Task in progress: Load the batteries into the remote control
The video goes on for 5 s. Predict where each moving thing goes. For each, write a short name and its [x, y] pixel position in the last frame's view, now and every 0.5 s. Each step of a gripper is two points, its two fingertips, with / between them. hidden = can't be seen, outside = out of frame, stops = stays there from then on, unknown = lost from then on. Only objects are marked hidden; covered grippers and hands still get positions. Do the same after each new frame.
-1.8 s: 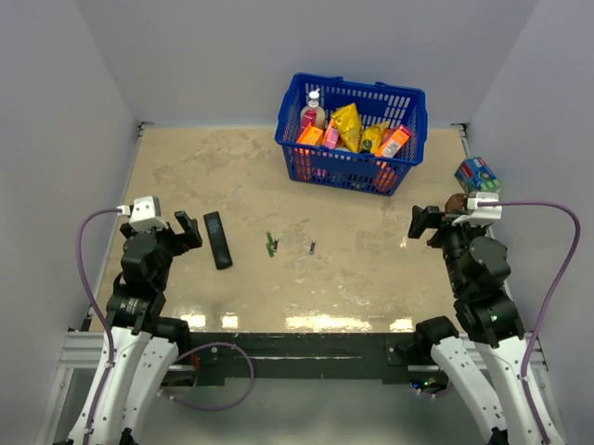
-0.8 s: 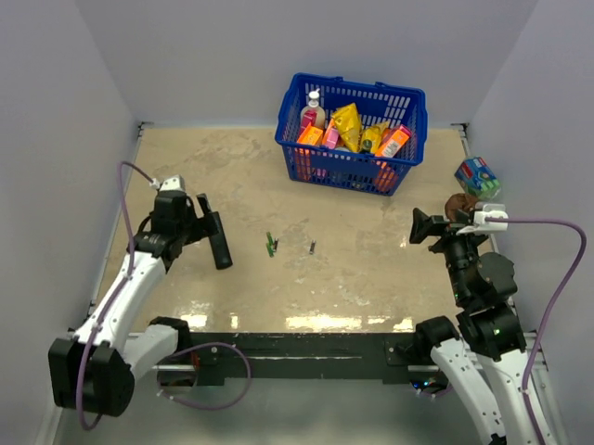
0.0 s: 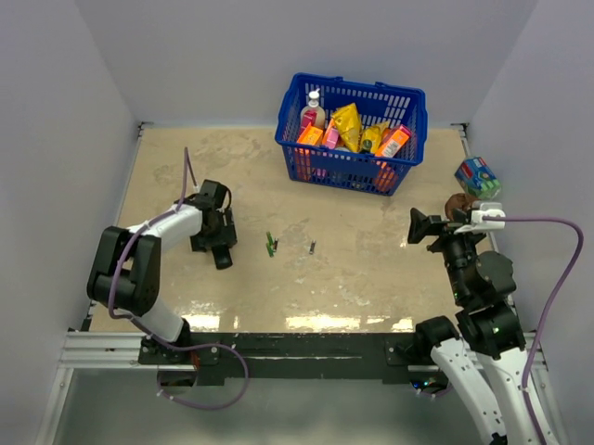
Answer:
black remote control: [217, 240] [222, 240] [257, 231] [310, 233] [337, 237] [349, 235] [354, 229] [359, 223] stops
robot's left gripper: [206, 250]/[230, 246] [214, 248]/[229, 245] [246, 228]/[260, 231] [304, 235]/[316, 245] [331, 237]/[343, 251] [337, 237]/[348, 252] [309, 227]/[340, 240] [310, 240]/[336, 231] [325, 240]/[350, 228] stops
robot's right gripper: [413, 207]/[451, 207] [404, 208]/[441, 206] [356, 219]/[383, 210] [340, 223]/[358, 221] [336, 226]/[351, 229] [345, 226]/[347, 226] [352, 219]/[354, 219] [357, 212]/[359, 212] stops

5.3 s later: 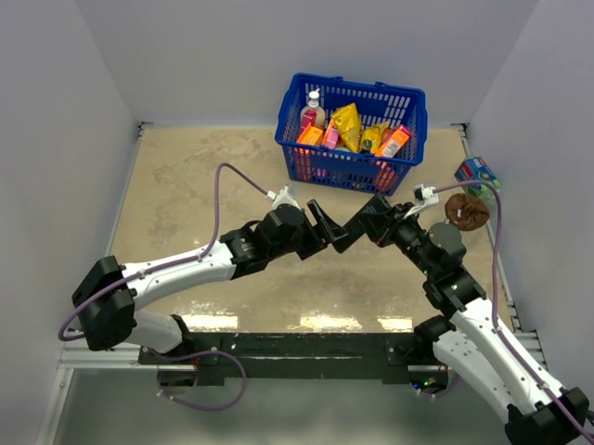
robot's left gripper: [327, 244]/[346, 232] [330, 240]/[348, 228] [330, 244]/[347, 233] [331, 243]/[349, 232] [330, 243]/[346, 233] [328, 243]/[347, 232] [330, 243]/[344, 235] [332, 244]/[343, 237] [345, 239]/[345, 239] [323, 252]/[323, 252] [314, 245]/[331, 238]

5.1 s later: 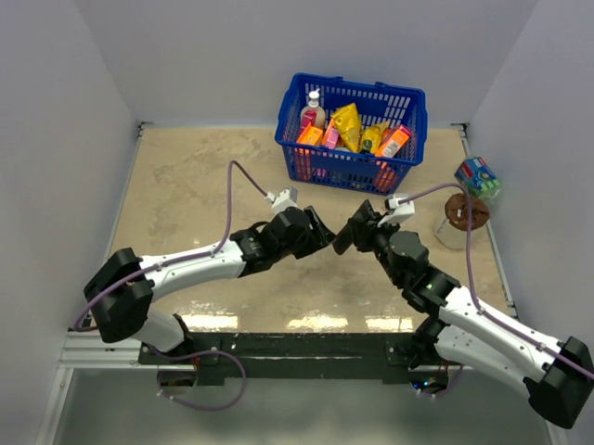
black remote control: [354, 227] [353, 228] [351, 233] [349, 241] [346, 245] stops
robot's left gripper: [318, 244]/[335, 236] [327, 241]/[341, 235] [329, 241]/[341, 236] [326, 251]/[338, 246] [324, 256]/[336, 251] stops
robot's right gripper: [350, 219]/[354, 219] [349, 220]/[353, 219] [348, 221]/[352, 221] [345, 233]/[349, 233] [343, 237]/[346, 236] stops

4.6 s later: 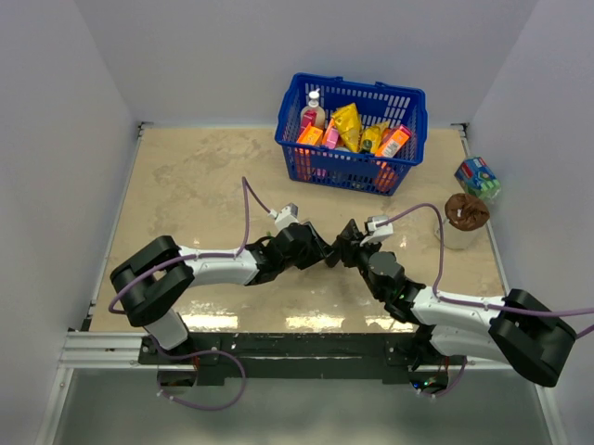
robot's left gripper: [321, 255]/[332, 249] [320, 256]/[332, 250] [321, 255]/[333, 249] [319, 253]/[331, 246] [319, 256]/[331, 249] [323, 253]/[334, 247] [330, 249]/[337, 245] [331, 246]/[336, 244] [327, 247]/[333, 245] [308, 253]/[314, 250] [292, 249]/[312, 244]
robot's right gripper: [339, 236]/[342, 236] [339, 236]/[342, 236] [340, 236]/[343, 235] [338, 237]/[341, 237] [338, 237]/[342, 237] [340, 236]/[344, 235] [345, 233]/[348, 233] [345, 234]/[349, 234] [345, 235]/[348, 235] [346, 234]/[349, 235] [350, 237]/[354, 237]

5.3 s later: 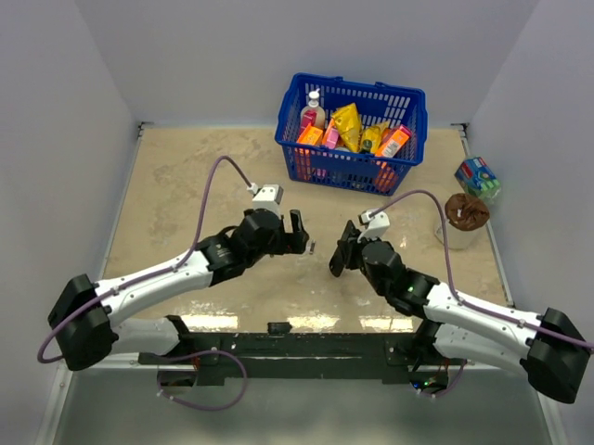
black remote control: [343, 248] [328, 248] [318, 249] [312, 247] [309, 243] [309, 241] [279, 234] [240, 224] [213, 219] [208, 222] [208, 222]
robot's left gripper: [277, 233]/[307, 235] [295, 219]/[312, 242] [304, 233]/[310, 261] [310, 241]/[309, 264] [314, 247]/[313, 258] [317, 245]/[316, 253] [300, 226]/[301, 228] [242, 211]/[245, 211] [212, 214]/[215, 212] [208, 218]/[211, 217] [208, 219]/[211, 218]
robot's right gripper: [339, 241]/[343, 240] [322, 235]/[324, 232] [307, 249]/[309, 246] [304, 242]/[305, 238] [303, 236]/[305, 233] [301, 236]/[303, 232] [303, 234]/[319, 210] [296, 265]/[310, 242] [292, 325]/[296, 306] [291, 332]/[294, 316] [291, 321]/[291, 320]

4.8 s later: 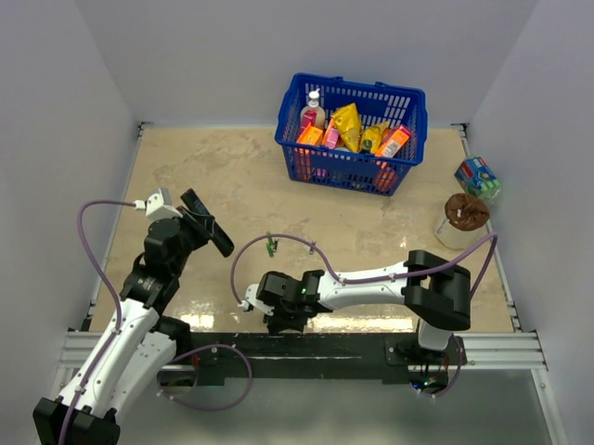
black remote control: [207, 222] [209, 222] [209, 220] [209, 219] [208, 219] [211, 214] [225, 213] [234, 213] [240, 215] stops
black battery cover: [279, 328] [278, 326] [278, 324] [287, 315] [318, 287] [332, 262] stops
robot's left gripper: [208, 219]/[211, 217] [209, 218]/[213, 217] [208, 216]/[212, 215] [210, 217]/[213, 216] [208, 216]/[211, 215] [210, 209]/[214, 209] [229, 208]/[233, 209] [242, 210]/[245, 212] stops
robot's right gripper: [291, 326]/[293, 317] [292, 317]/[292, 317] [275, 315]/[278, 307] [279, 318]/[282, 312] [311, 292]/[314, 290] [329, 258]/[338, 255] [309, 241]/[319, 239] [311, 240]/[321, 239] [310, 244]/[317, 244] [310, 241]/[314, 240] [314, 237]/[314, 237]

